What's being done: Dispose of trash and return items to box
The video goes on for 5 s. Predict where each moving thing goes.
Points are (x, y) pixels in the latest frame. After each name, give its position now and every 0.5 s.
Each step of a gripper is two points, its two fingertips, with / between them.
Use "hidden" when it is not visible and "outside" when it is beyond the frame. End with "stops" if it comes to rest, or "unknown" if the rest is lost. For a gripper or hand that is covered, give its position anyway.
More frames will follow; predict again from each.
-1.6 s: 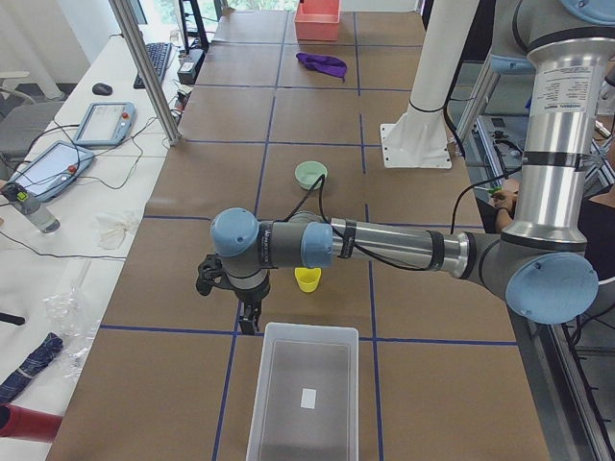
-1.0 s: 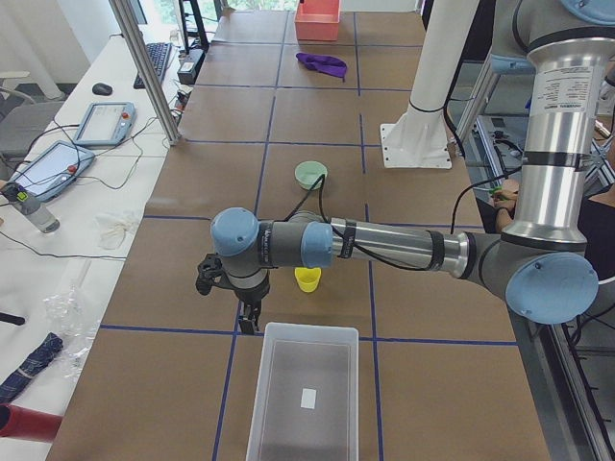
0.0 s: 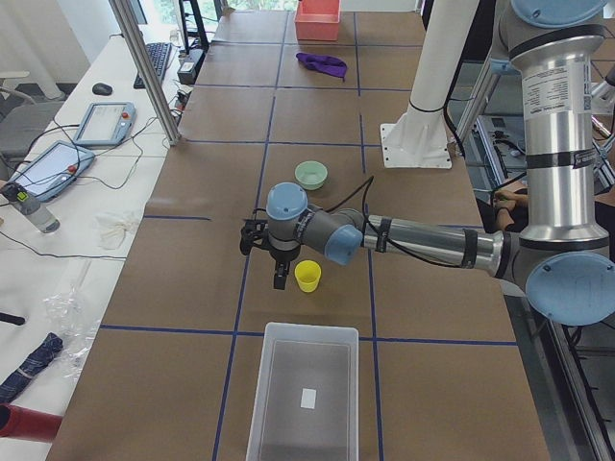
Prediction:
yellow cup: (307, 277) (307, 277) (307, 277) (307, 276) (307, 275) (306, 273) (294, 272) (280, 270) (267, 271) (263, 295) (259, 320)
robot's left gripper: (281, 285)/(287, 257) (300, 290)/(303, 262) (305, 296)/(308, 268) (306, 298)/(309, 272) (307, 291)/(308, 279) (306, 282)/(306, 281) (297, 266)/(298, 265) (284, 266)/(284, 265) (260, 280)/(260, 279) (252, 306)/(253, 305) (251, 326)/(252, 325)
robot's right gripper: (301, 3)/outside (301, 3)/outside (302, 3)/outside (302, 3)/outside (302, 3)/outside (302, 4)/outside (302, 4)/outside (301, 7)/(300, 0) (303, 24)/(302, 18) (308, 50)/(309, 43) (315, 64)/(315, 56)

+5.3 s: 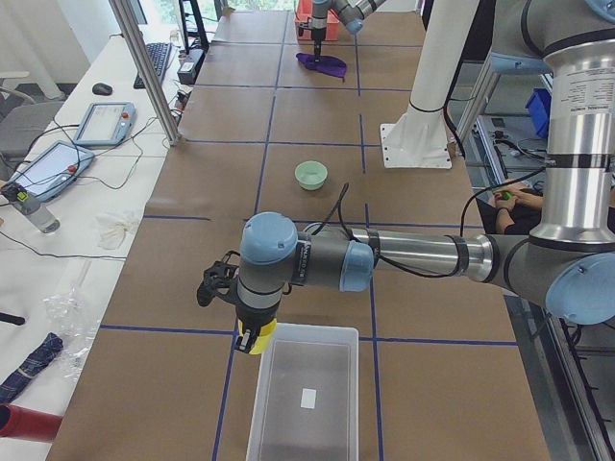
yellow cup: (257, 335) (262, 359) (271, 371) (287, 364) (303, 357) (307, 358) stops
purple cloth: (323, 64) (321, 64) (318, 59) (311, 44) (305, 28) (303, 23) (301, 18) (301, 17) (301, 15) (306, 12) (312, 8)
robot's left gripper: (250, 344)/(251, 343) (254, 371)/(254, 370) (267, 387)/(267, 386) (291, 383)/(291, 382) (301, 366)/(302, 365) (306, 368)/(307, 367) (299, 373)/(305, 352) (266, 347)/(279, 314) (245, 280)/(255, 251) (261, 222)/(265, 197) (273, 205)/(275, 181)
robot's right gripper: (318, 67)/(318, 59) (318, 67)/(318, 65) (313, 58)/(313, 57) (310, 38)/(310, 37) (304, 20)/(304, 19) (302, 9)/(302, 9) (301, 8)/(301, 7) (300, 8)/(300, 7) (300, 4)/(300, 4) outside outside

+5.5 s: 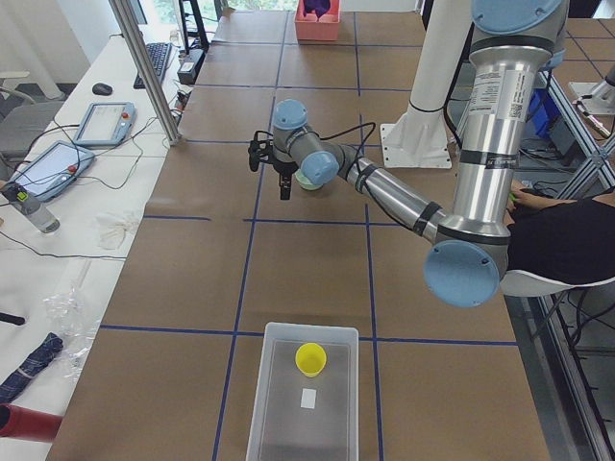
light green bowl: (310, 176) (310, 176) (310, 176) (310, 176) (310, 176) (310, 176) (308, 175) (297, 171) (286, 167) (270, 198) (250, 257)
purple cloth: (316, 5) (317, 15) stops
robot's left gripper: (285, 199)/(286, 175) (298, 188)/(297, 165) (308, 183)/(306, 163) (312, 190)/(309, 173) (313, 196)/(310, 180) (314, 196)/(312, 183) (313, 187)/(313, 186) (308, 175)/(308, 174) (288, 179)/(288, 179) (266, 201)/(266, 201) (240, 256)/(240, 255)
robot's right gripper: outside outside outside (302, 5)/outside (303, 5)/outside (303, 5)/outside (302, 5)/outside (302, 5)/outside (303, 7)/(304, 0) (304, 12)/(305, 5) (304, 12)/(305, 6)

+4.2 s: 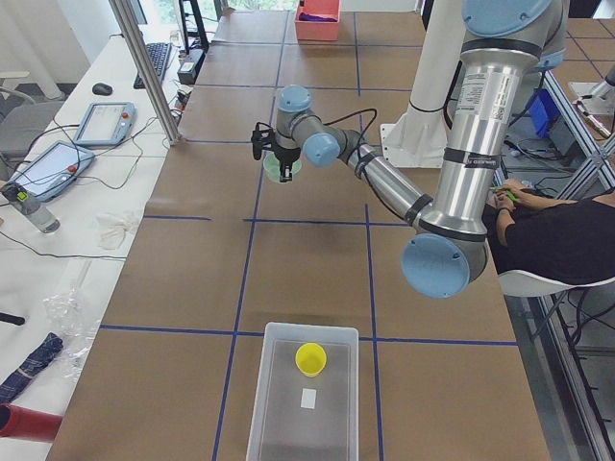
light green bowl: (282, 165) (261, 225) (244, 283) (266, 329) (287, 376) (295, 400) (302, 422) stops
robot's left gripper: (279, 186)/(279, 185) (253, 221)/(253, 221) (236, 300)/(236, 299) (261, 378)/(261, 377) (292, 417)/(293, 415) (288, 437)/(298, 408) (262, 408)/(274, 369) (265, 358)/(272, 321) (266, 331)/(273, 297) (267, 336)/(276, 302) (270, 338)/(278, 304)

